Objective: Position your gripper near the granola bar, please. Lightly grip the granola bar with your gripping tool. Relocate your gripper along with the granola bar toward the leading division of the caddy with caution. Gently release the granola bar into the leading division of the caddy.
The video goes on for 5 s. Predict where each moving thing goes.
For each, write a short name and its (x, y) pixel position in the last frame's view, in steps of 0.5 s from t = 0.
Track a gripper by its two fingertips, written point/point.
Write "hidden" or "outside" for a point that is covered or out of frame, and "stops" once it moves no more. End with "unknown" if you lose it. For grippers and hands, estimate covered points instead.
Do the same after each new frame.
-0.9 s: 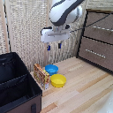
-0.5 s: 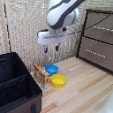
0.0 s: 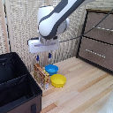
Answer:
granola bar box: (41, 76) (41, 76) (41, 76) (41, 76) (41, 76) (42, 70) (44, 59) (47, 48) (48, 36) (43, 33) (37, 41)
gripper: (49, 57)/(39, 59) (46, 65)/(36, 67) (45, 70)/(35, 73) (46, 71)/(37, 74) (43, 74)/(39, 75) (42, 68)/(40, 69) (44, 55)/(41, 56) (48, 44)/(45, 44) (49, 32)/(46, 32) (46, 29)/(42, 28) (41, 36)/(37, 36)

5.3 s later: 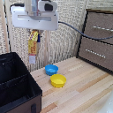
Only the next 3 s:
granola bar box: (34, 46) (29, 56) (24, 63) (15, 68) (9, 72) (9, 80) (11, 88)
gripper: (38, 40)/(33, 40) (33, 50)/(30, 49) (28, 57)/(24, 57) (19, 63)/(15, 61) (10, 65)/(7, 63) (8, 79)/(6, 77) (11, 83)/(8, 81)

